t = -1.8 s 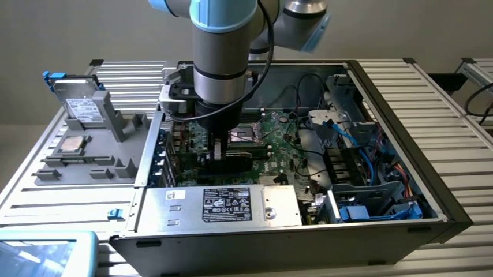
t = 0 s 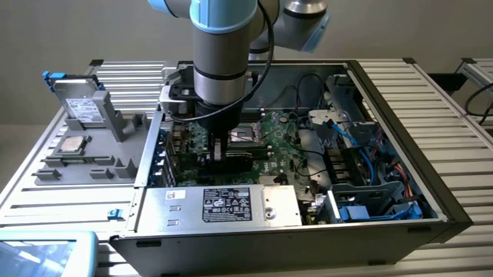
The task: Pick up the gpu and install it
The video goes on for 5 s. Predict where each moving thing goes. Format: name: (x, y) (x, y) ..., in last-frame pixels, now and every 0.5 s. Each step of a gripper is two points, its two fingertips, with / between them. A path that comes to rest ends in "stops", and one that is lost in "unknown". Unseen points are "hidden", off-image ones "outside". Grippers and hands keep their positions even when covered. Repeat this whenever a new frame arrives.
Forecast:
gripper: (216, 163)/(216, 170) (216, 163)/(216, 170) (216, 163)/(216, 170) (216, 163)/(216, 170) (216, 161)/(216, 170) (217, 160)/(216, 171) (217, 160)/(216, 171) (217, 159)/(217, 172) (217, 153)/(216, 167) (216, 148)/(216, 162) (216, 145)/(216, 159)

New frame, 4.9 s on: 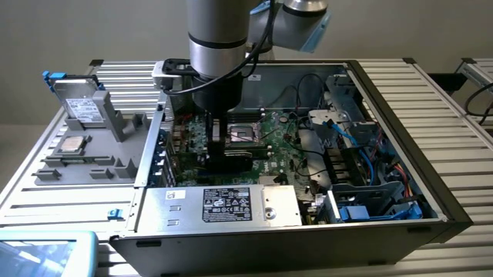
gripper: (216, 145)/(216, 159) (216, 145)/(216, 159) (216, 145)/(216, 159) (216, 145)/(216, 159) (216, 149)/(216, 156) (218, 151)/(218, 152) (216, 151)/(216, 152) (211, 150)/(211, 151) (209, 150)/(209, 151) stops

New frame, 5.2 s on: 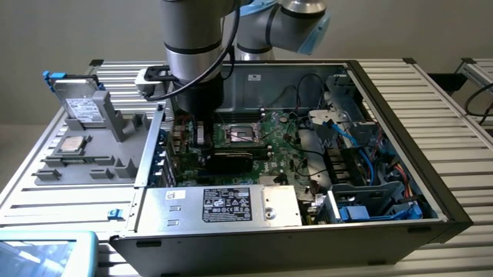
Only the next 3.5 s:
gripper: (208, 153)/(208, 153) (210, 146)/(210, 147) (220, 146)/(220, 146) (223, 148)/(223, 149) (222, 150)/(222, 151) (222, 152)/(222, 153) (222, 154)/(222, 154) (221, 147)/(221, 148)

